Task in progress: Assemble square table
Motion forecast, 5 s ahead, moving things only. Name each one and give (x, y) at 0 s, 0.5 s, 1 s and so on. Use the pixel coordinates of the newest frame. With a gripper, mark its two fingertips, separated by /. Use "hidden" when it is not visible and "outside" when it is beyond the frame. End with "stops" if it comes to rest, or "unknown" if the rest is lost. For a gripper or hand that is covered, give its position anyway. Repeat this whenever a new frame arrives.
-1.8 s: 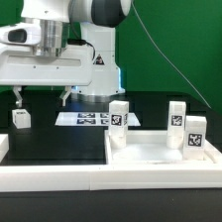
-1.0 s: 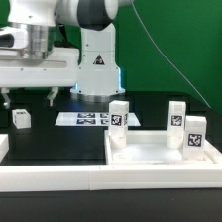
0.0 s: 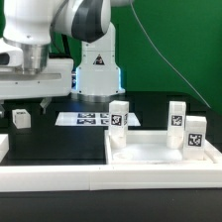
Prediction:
white table leg: (22, 119) (22, 119) (22, 119) (22, 119) (22, 119) (22, 119) (23, 116) (29, 106) (26, 106) (32, 100) (40, 100)
gripper: (6, 117)/(36, 114) (12, 122)/(41, 118) (7, 121)/(36, 118) (8, 122)/(36, 119) (5, 122)/(33, 119) (12, 121)/(25, 119) (14, 120)/(26, 118) (20, 105)/(34, 104) (19, 107)/(32, 106) (28, 96)/(42, 96) (23, 100)/(38, 100)

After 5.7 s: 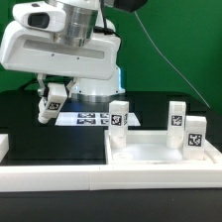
white table leg: (52, 102) (69, 99) (80, 100) (88, 103) (99, 104) (117, 105) (128, 108) (129, 113) (127, 114) (123, 115) (125, 117)
gripper: (46, 96)/(61, 97) (59, 94)/(74, 95) (75, 92)/(90, 93) (85, 90)/(101, 92) (93, 91)/(108, 94) (119, 92)/(135, 94) (120, 95)/(137, 96) (121, 102)/(139, 102) (119, 103)/(137, 103) (115, 103)/(134, 103) (113, 103)/(132, 103)

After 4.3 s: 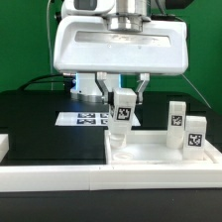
white table leg: (122, 116) (125, 115) (125, 119) (126, 123) (126, 127) (127, 132) (128, 133) stops
gripper: (113, 104)/(131, 104) (115, 103)/(134, 103) (116, 104)/(135, 104) (118, 109)/(137, 110) (119, 117)/(138, 117) (118, 122)/(136, 123) (119, 123)/(137, 124) (107, 123)/(147, 125) (107, 124)/(147, 126) (103, 117)/(144, 119) (110, 123)/(151, 121)

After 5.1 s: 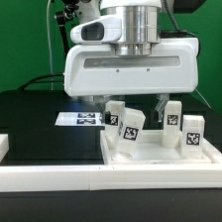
white table leg: (129, 133) (129, 133) (128, 133) (127, 133) (126, 134) (125, 134) stops
gripper: (110, 123)/(151, 121) (107, 124)/(149, 122) (118, 124)/(138, 123) (118, 124)/(137, 123) (117, 124)/(136, 124) (118, 124)/(134, 126) (119, 123)/(130, 126) (120, 123)/(127, 127) (116, 123)/(133, 129) (108, 124)/(142, 128) (104, 125)/(145, 127)

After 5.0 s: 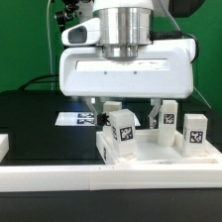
gripper: (104, 125)/(145, 127) (103, 126)/(145, 126) (103, 127)/(144, 125) (114, 127)/(133, 126) (114, 127)/(133, 127) (120, 126)/(136, 128) (127, 126)/(135, 129) (128, 126)/(134, 130) (124, 125)/(147, 131) (117, 126)/(152, 129) (107, 126)/(149, 125)

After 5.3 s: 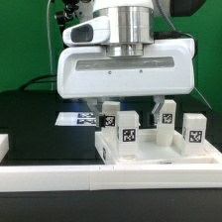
gripper: (105, 127)/(148, 125) (117, 127)/(135, 126) (117, 126)/(135, 127) (120, 125)/(131, 128) (124, 125)/(128, 129) (126, 125)/(126, 129) (115, 122)/(133, 129) (107, 123)/(137, 128) (103, 125)/(144, 126) (106, 125)/(149, 125) (116, 125)/(136, 125)

